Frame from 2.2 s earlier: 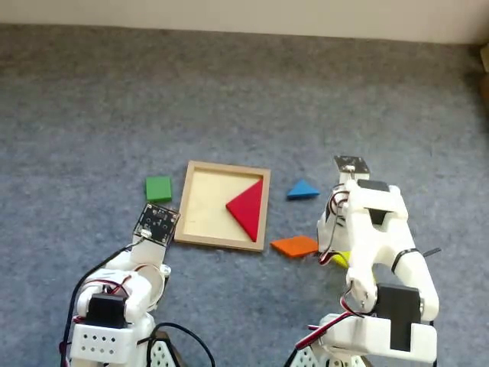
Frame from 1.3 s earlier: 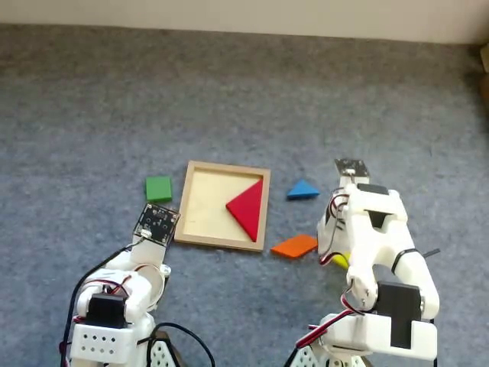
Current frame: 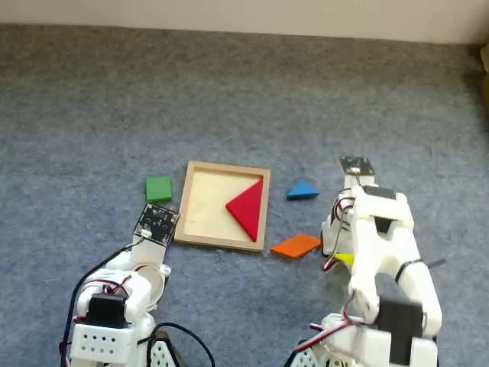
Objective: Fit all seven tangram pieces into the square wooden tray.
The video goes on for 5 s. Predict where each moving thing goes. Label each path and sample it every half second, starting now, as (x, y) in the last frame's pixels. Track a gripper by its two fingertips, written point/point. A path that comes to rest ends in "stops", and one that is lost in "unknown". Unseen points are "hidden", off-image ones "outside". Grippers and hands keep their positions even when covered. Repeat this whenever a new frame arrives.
yellow triangle: (358, 254) hidden hidden hidden (291, 108) (291, 108) (292, 110) (295, 117) (301, 130) (313, 161) (317, 167)
right gripper: (338, 248)/(368, 246) (341, 231)/(370, 226) (307, 211)/(333, 203) (273, 190)/(296, 180) (259, 164)/(281, 155) (273, 130)/(299, 124) (283, 112)/(312, 109) (286, 118)/(315, 115) (290, 127)/(319, 124) (297, 147)/(326, 144) (307, 150)/(336, 148)

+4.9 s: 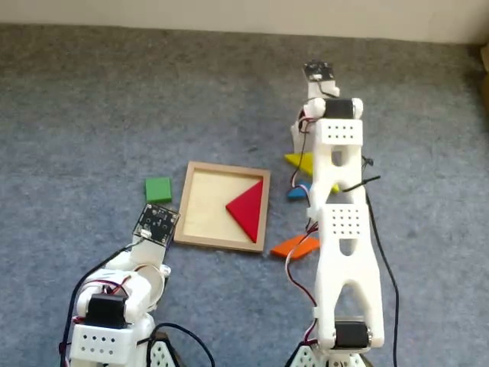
yellow triangle: (317, 167) (317, 167) (318, 168) (319, 171) (319, 171) (319, 171) (319, 171) (319, 171) (319, 171) (317, 156) (308, 149)
right gripper: (306, 150)/(335, 148) (310, 150)/(339, 148) (331, 146)/(365, 147) (310, 166)/(347, 158) (305, 172)/(339, 159) (304, 172)/(337, 159) (304, 172)/(334, 159) (305, 172)/(331, 159) (306, 172)/(330, 159) (305, 160)/(328, 146) (299, 155)/(321, 140)

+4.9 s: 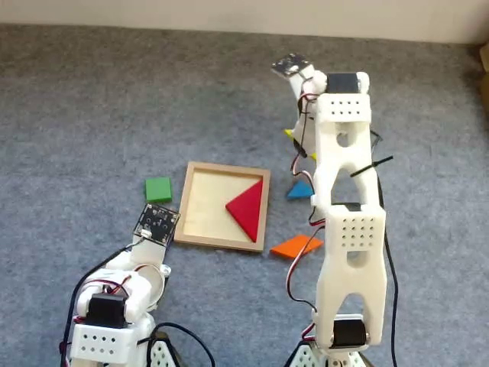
yellow triangle: (315, 144) (283, 167) (233, 205) (214, 218) (214, 222) (217, 225) (220, 226) stops
right gripper: (305, 150)/(327, 135) (274, 174)/(295, 158) (226, 216)/(242, 195) (205, 232)/(221, 208) (203, 236)/(220, 212) (207, 237)/(224, 213) (214, 239)/(233, 214) (232, 228)/(255, 207) (260, 210)/(288, 202) (283, 198)/(315, 207) (284, 216)/(316, 231)

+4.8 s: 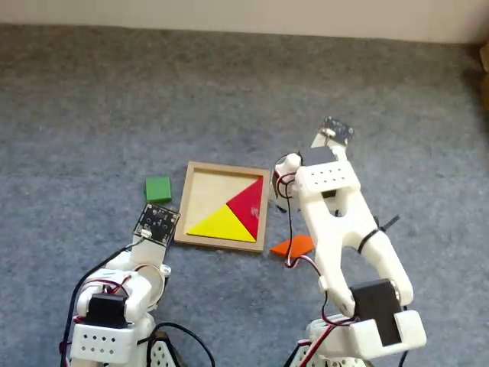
orange parallelogram: (297, 246) (297, 246) (295, 248) (294, 238) (294, 226) (256, 180) (217, 187) hidden hidden (197, 210) (196, 210)
right gripper: (284, 209)/(317, 222) (283, 228)/(313, 245) (279, 239)/(303, 255) (281, 233)/(304, 245) (282, 223)/(305, 229) (245, 183)/(268, 186) (206, 191)/(229, 192) (196, 205)/(217, 205) (204, 195)/(228, 196) (208, 192)/(233, 193) (198, 208)/(223, 206)

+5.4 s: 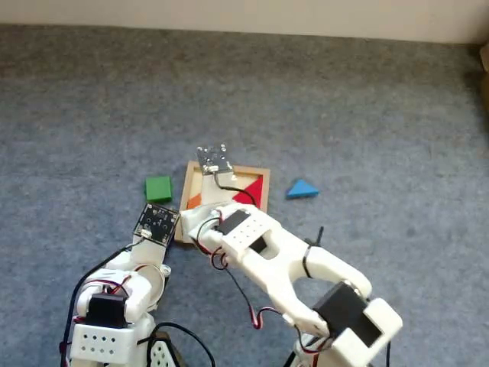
small blue triangle: (303, 190) hidden hidden hidden (310, 233) (310, 233) (310, 233) (310, 233) (310, 233) (308, 238) (303, 241)
right gripper: (189, 221)/(214, 217) (248, 180)/(279, 178) (285, 167)/(319, 167) (293, 190)/(325, 190) (306, 203)/(338, 205) (306, 218)/(338, 216) (298, 233)/(329, 224) (294, 239)/(325, 227) (294, 239)/(323, 226) (293, 240)/(320, 226) (289, 240)/(315, 227)

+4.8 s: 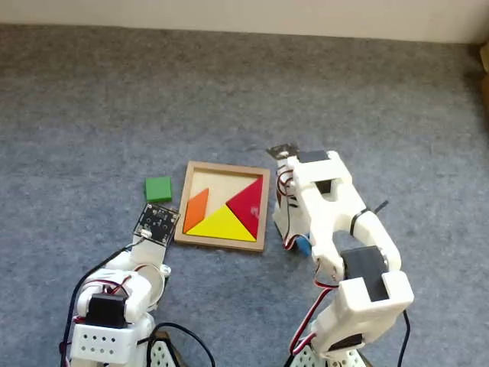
small blue triangle: (305, 242) (299, 238) (294, 234) (292, 232) (292, 232) (292, 232) (292, 232) (293, 231) (295, 229) hidden hidden
right gripper: (293, 240)/(318, 226) (285, 241)/(311, 227) (277, 241)/(304, 228) (275, 242)/(302, 227) (277, 242)/(302, 224) (278, 236)/(303, 219) (278, 238)/(300, 222) (281, 236)/(301, 221) (284, 233)/(303, 219) (266, 231)/(285, 220) (239, 229)/(259, 222)

